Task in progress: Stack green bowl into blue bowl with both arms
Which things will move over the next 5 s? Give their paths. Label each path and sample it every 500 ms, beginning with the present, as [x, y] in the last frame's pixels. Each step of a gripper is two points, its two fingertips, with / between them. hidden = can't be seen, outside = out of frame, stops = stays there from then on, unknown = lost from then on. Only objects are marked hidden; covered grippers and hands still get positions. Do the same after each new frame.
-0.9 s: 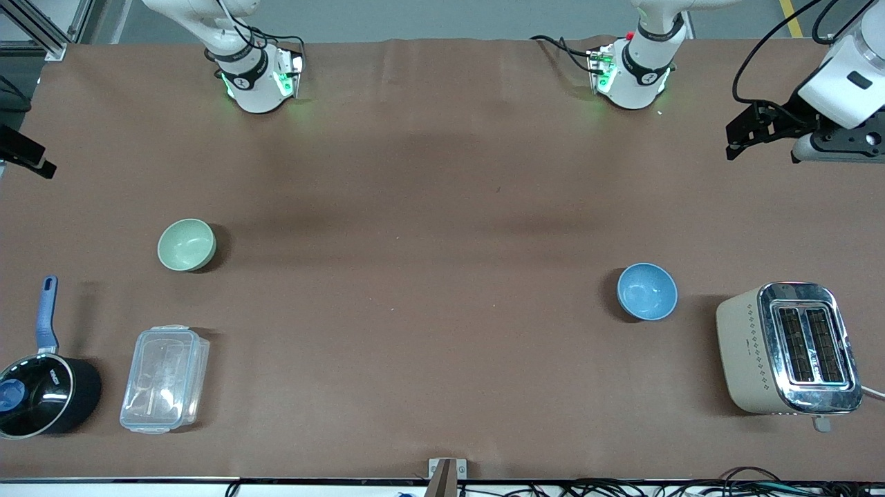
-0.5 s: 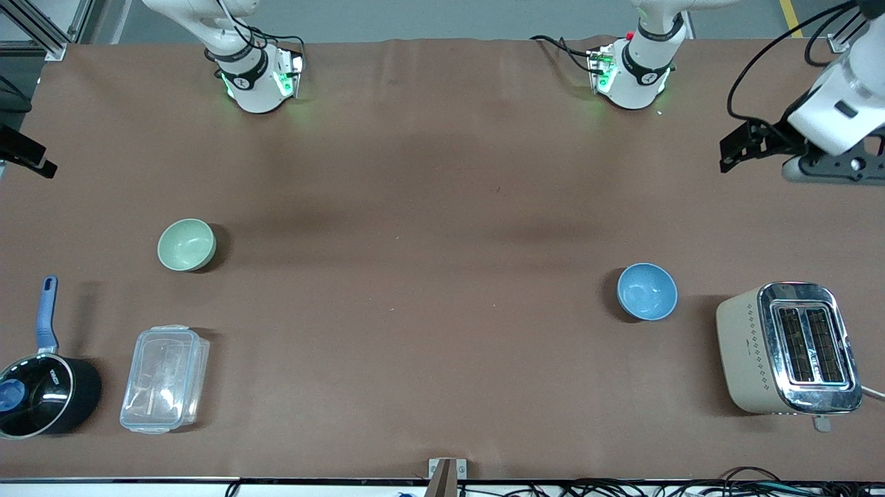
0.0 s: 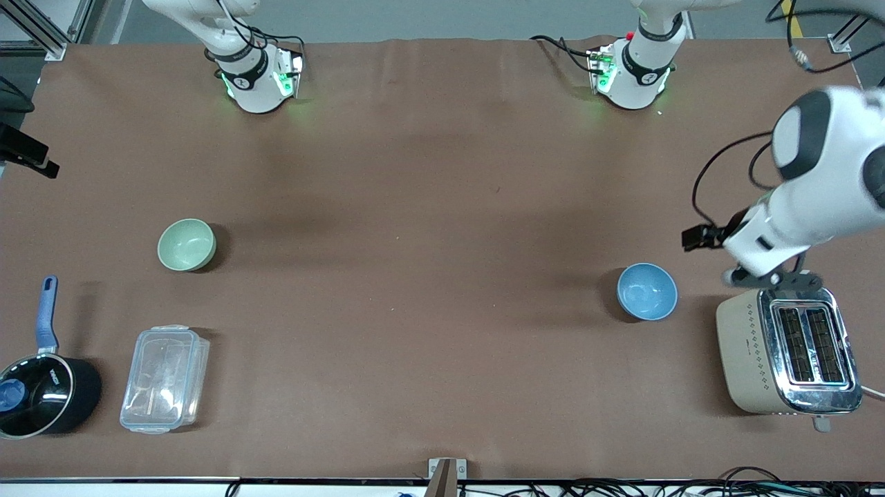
green bowl: [187, 244] [187, 244] [187, 244] [187, 244] [187, 244] [187, 244] [187, 243] [187, 243] [269, 241] [345, 241] [378, 255]
blue bowl: [647, 291] [647, 291] [622, 291] [587, 291] [552, 291] [508, 284] [461, 276] [414, 267] stops
robot's left gripper: [687, 248]/[736, 251] [669, 292]/[710, 293] [658, 297]/[681, 297] [658, 299]/[661, 300] [590, 297]/[592, 297] [492, 267]/[494, 266] [443, 258]/[444, 257] [430, 266]/[442, 263] [485, 301]/[524, 287] [619, 290]/[666, 276] [703, 225]/[761, 220]
robot's right gripper: outside/[54, 172] [19, 200]/[66, 204] [98, 243]/[130, 243] [136, 249]/[160, 247] [155, 248]/[175, 247] [172, 248]/[179, 247] [169, 252]/[170, 252] [167, 244]/[169, 244] [253, 236]/[254, 236] [327, 233]/[328, 233] [367, 246]/[368, 247]

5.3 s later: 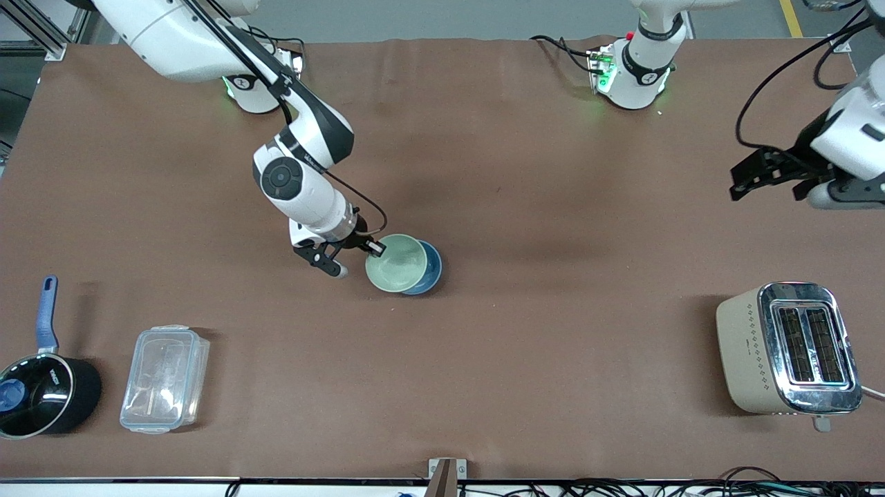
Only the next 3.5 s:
green bowl: [396, 262] [408, 265] stops
robot's left gripper: [734, 196]/[792, 196] [735, 182]/[792, 182] [723, 182]/[780, 184] [729, 177]/[787, 179] [733, 183]/[792, 185] [741, 186]/[802, 189] [748, 176]/[810, 178] [746, 176]/[808, 178]
robot's right gripper: [375, 253]/[376, 253] [387, 253]/[388, 254] [393, 248]/[395, 249] [388, 249]/[396, 253] [321, 251]/[355, 267] [193, 222]/[240, 235] [66, 181]/[120, 185] [12, 165]/[74, 167]

